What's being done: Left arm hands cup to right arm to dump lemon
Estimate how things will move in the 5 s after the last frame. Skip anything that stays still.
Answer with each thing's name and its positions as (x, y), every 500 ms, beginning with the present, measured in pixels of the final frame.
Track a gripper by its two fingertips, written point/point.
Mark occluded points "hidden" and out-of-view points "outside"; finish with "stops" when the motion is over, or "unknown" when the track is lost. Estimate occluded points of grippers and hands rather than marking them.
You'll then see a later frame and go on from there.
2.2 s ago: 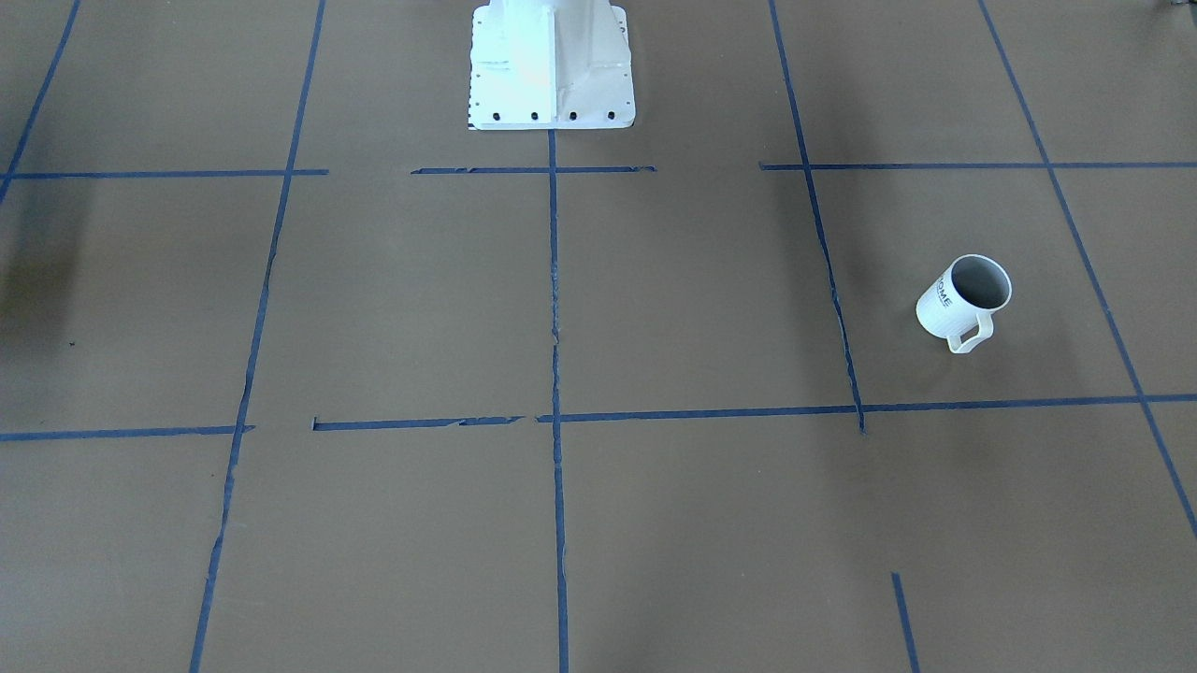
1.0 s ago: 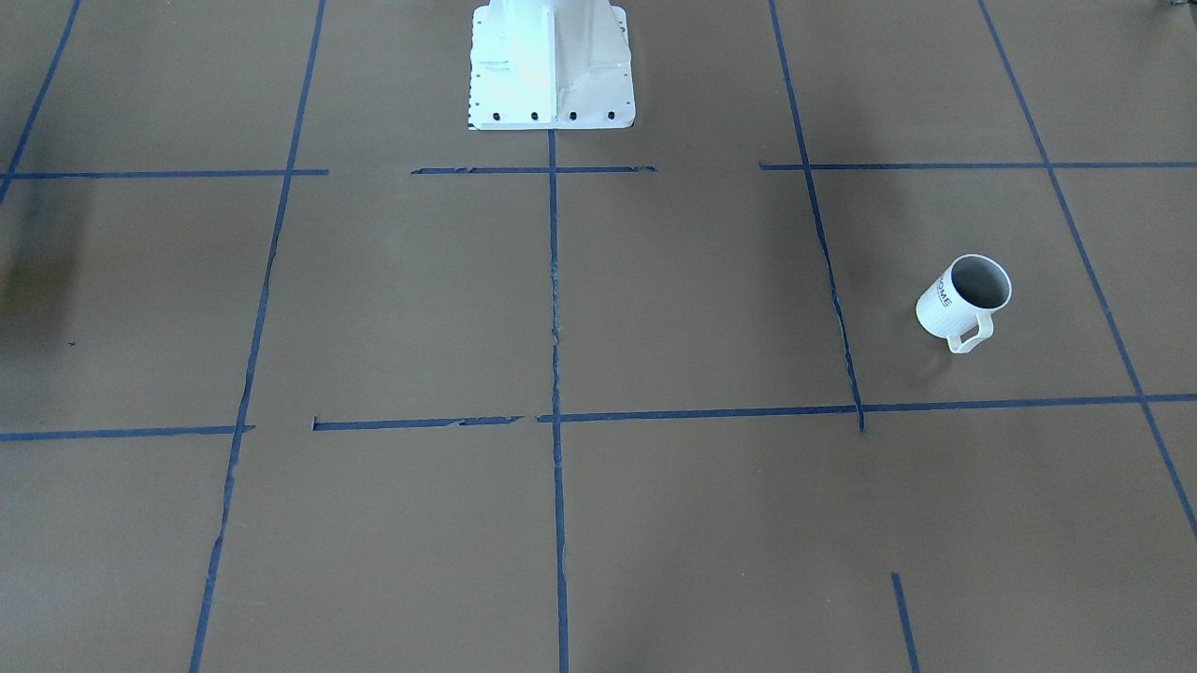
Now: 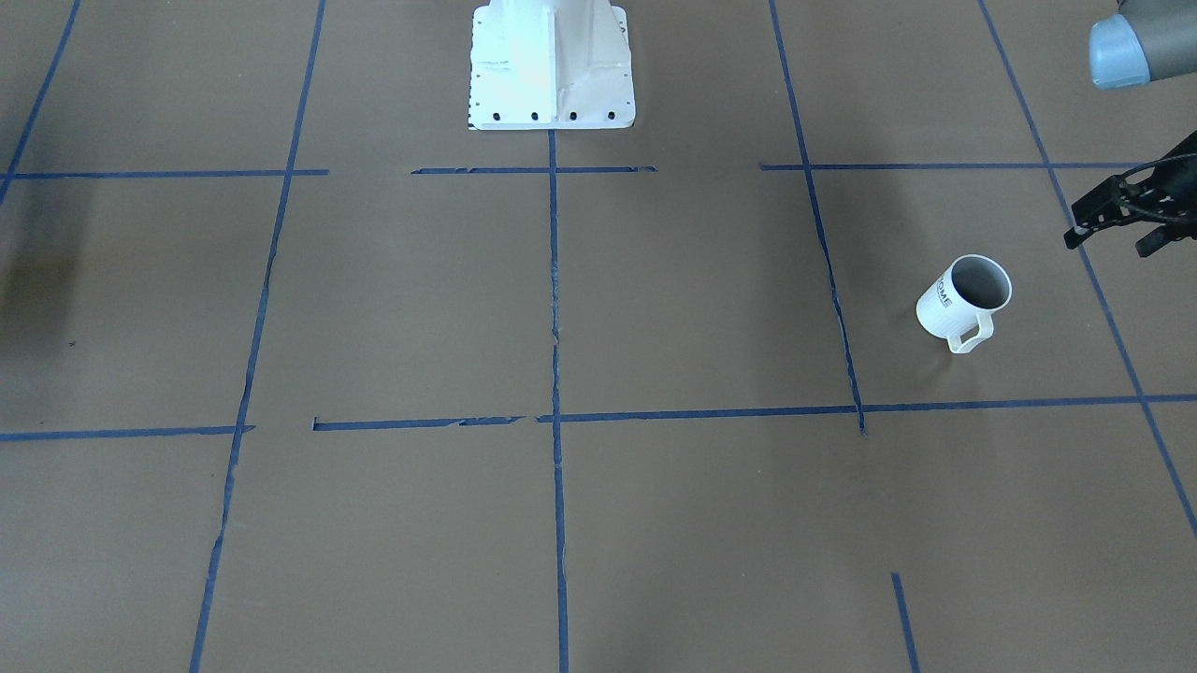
white mug: (963, 301) (963, 301) (963, 301) (961, 304) (933, 305) (893, 305) (854, 305) (787, 322) (719, 340) (684, 328) (649, 316)
yellow-green lemon: hidden hidden hidden hidden hidden hidden (842, 310) (779, 326) (711, 344) (677, 332) (643, 320)
robot's left gripper: (1135, 256)/(1066, 249) (1070, 274)/(1004, 273) (1043, 283)/(979, 283) (1006, 299)/(980, 301) (992, 297)/(989, 297) (960, 298)/(957, 298) (889, 303)/(886, 303) (788, 311)/(785, 312) (740, 335)/(737, 336) (677, 324)/(674, 325) (649, 306)/(646, 307)
robot's right gripper: outside outside outside outside outside outside outside (172, 359)/(97, 417) (421, 330)/(356, 388) (559, 275)/(499, 325) (605, 253)/(545, 302)

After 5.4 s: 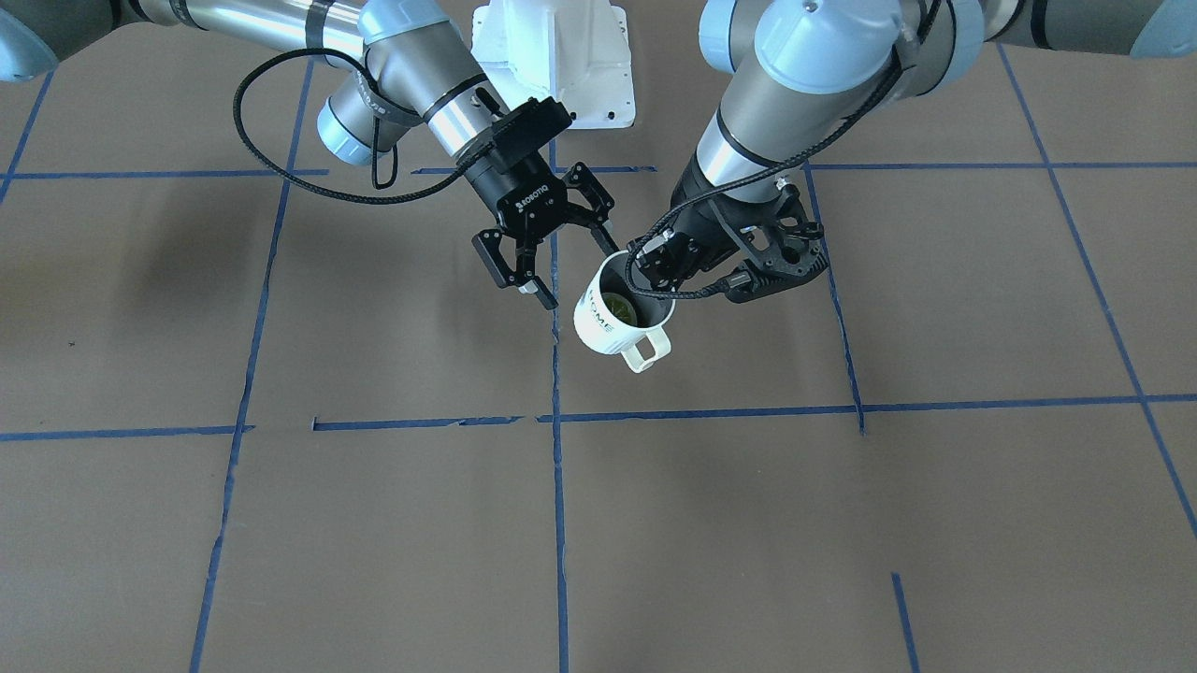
white mug: (623, 307) (620, 304) (617, 302) (613, 299) (608, 294) (605, 289) (585, 298) (559, 311) (533, 323) (392, 357) hidden
yellow-green lemon: (617, 310) (613, 308) (610, 306) (606, 303) (601, 300) (597, 295) (578, 304) (553, 318) (529, 332) (399, 364) hidden
robot's left gripper: (641, 301)/(638, 301) (637, 294)/(634, 295) (634, 292)/(631, 293) (630, 290)/(627, 291) (625, 286)/(622, 287) (618, 276)/(615, 277) (624, 266)/(588, 277) (689, 265)/(616, 286) (847, 312)/(773, 321) (998, 333)/(919, 325) (1076, 316)/(994, 309)
robot's right gripper: (617, 259)/(558, 307) (628, 282)/(568, 327) (636, 284)/(576, 330) (638, 284)/(578, 329) (638, 284)/(578, 329) (637, 285)/(578, 329) (635, 289)/(581, 329) (626, 294)/(572, 333) (588, 315)/(532, 353) (448, 376)/(381, 405) (252, 375)/(173, 396)

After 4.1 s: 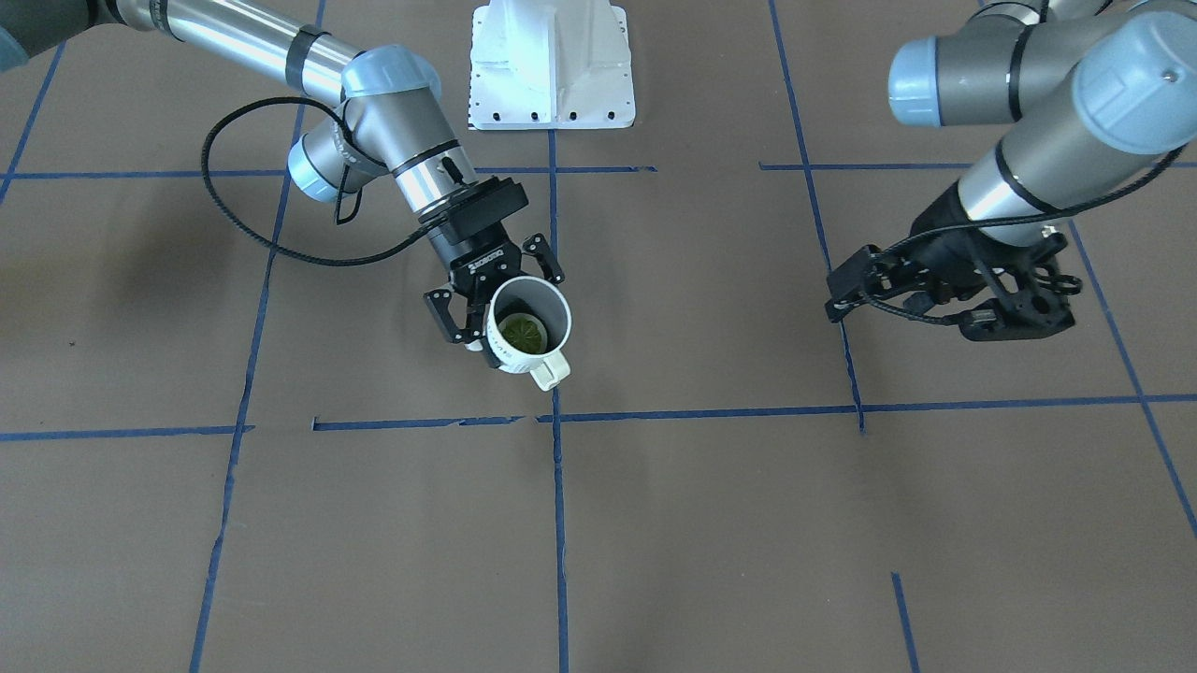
white mug: (526, 327) (339, 370) hidden hidden hidden hidden hidden hidden hidden hidden hidden
yellow-green lemon: (522, 336) (351, 375) hidden hidden hidden hidden hidden hidden hidden hidden hidden
robot's left gripper: (898, 323)/(822, 325) (1026, 327)/(946, 320) (1084, 315)/(1001, 308) (1099, 311)/(1015, 311) (1095, 306)/(1011, 306) (1083, 304)/(999, 305) stops
robot's right gripper: (558, 333)/(501, 368) (395, 383)/(325, 409) (193, 361)/(112, 379) (31, 295)/outside outside outside outside outside outside outside outside

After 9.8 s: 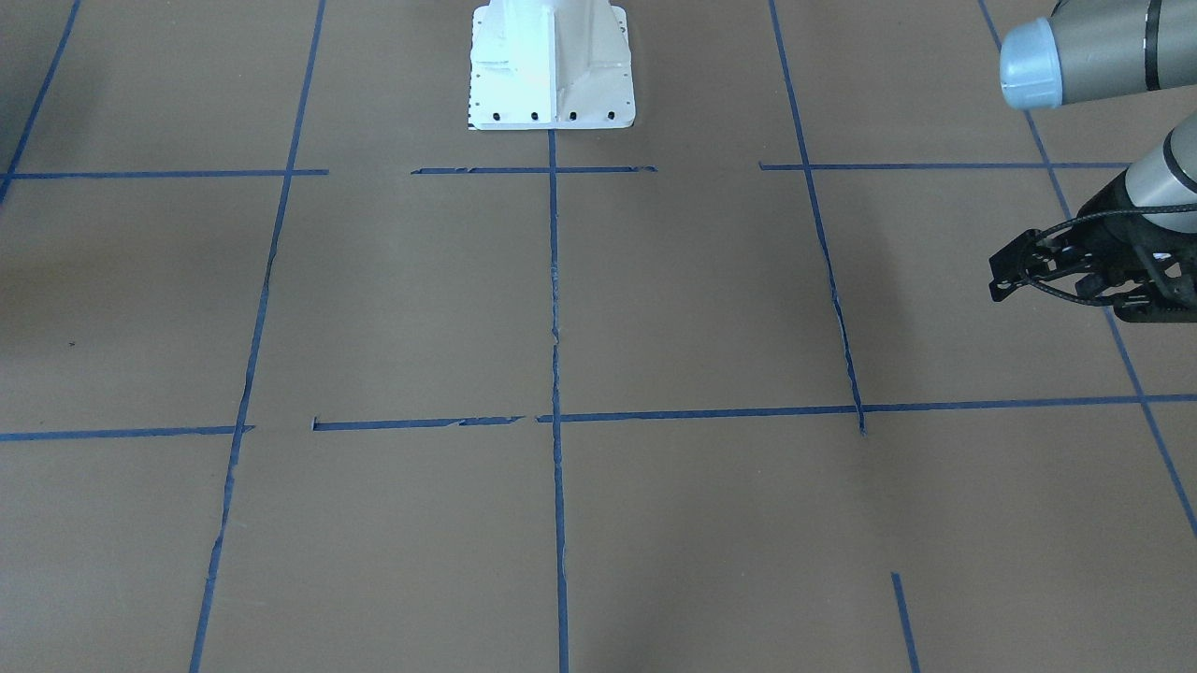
white mug: hidden hidden hidden hidden hidden hidden hidden (320, 395) (435, 345) (490, 321) (521, 306)
robot's left gripper: (1076, 302)/(991, 302) (1075, 302)/(991, 302) (1076, 302)/(991, 302) (1075, 302)/(991, 302) (1073, 302)/(989, 302) (1044, 304)/(961, 302) (956, 302)/(876, 300) (848, 316)/(772, 322) (782, 319)/(707, 330) (697, 287)/(620, 298) (637, 261)/(558, 274)
robot's right gripper: outside outside outside outside outside outside (115, 413)/(18, 449) (367, 409)/(287, 439) (482, 356)/(413, 381) (545, 323)/(481, 344) (554, 317)/(490, 338)

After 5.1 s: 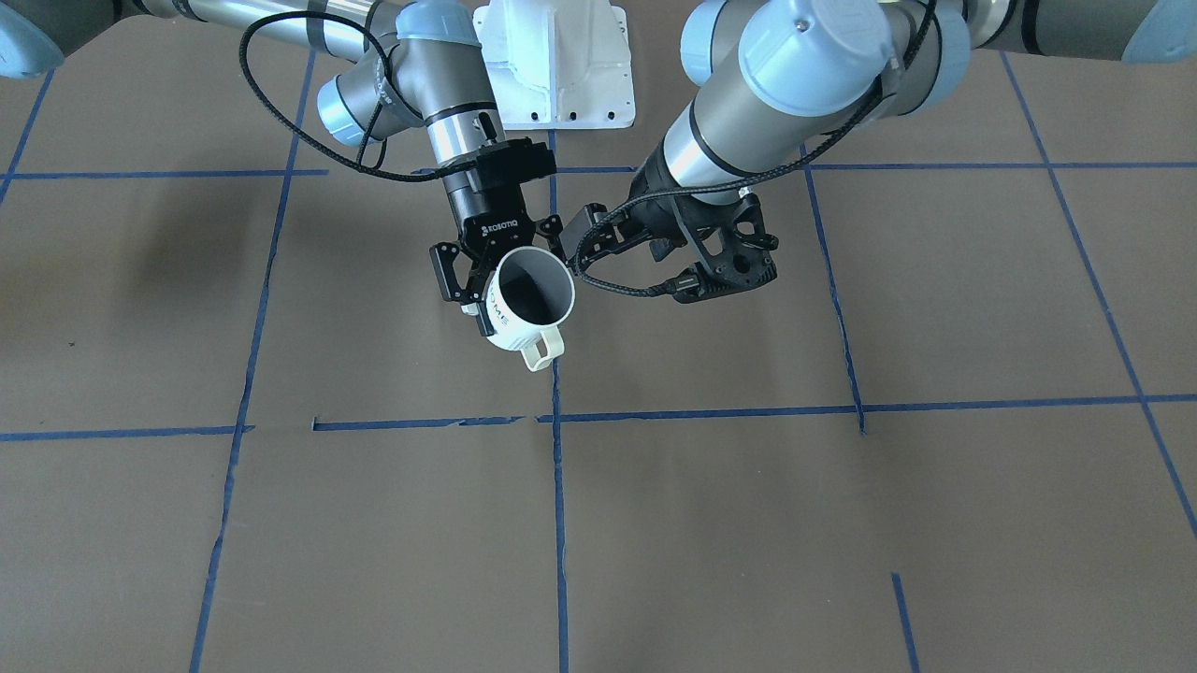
white mug: (527, 303) (536, 297) (544, 292) (547, 291) (550, 290) (551, 288) (551, 287) (552, 286) (552, 286) (555, 296) (558, 306)
robot's left gripper: (628, 262)/(549, 276) (616, 269)/(537, 285) (608, 266)/(531, 281) (589, 266)/(538, 280) (578, 269)/(544, 278) (577, 269)/(543, 278) (575, 270)/(546, 278) (567, 274)/(557, 277) stops
robot's right gripper: (556, 316)/(492, 338) (567, 309)/(504, 331) (575, 305)/(511, 327) (578, 303)/(514, 325) (579, 302)/(515, 324) (580, 299)/(518, 321) stops

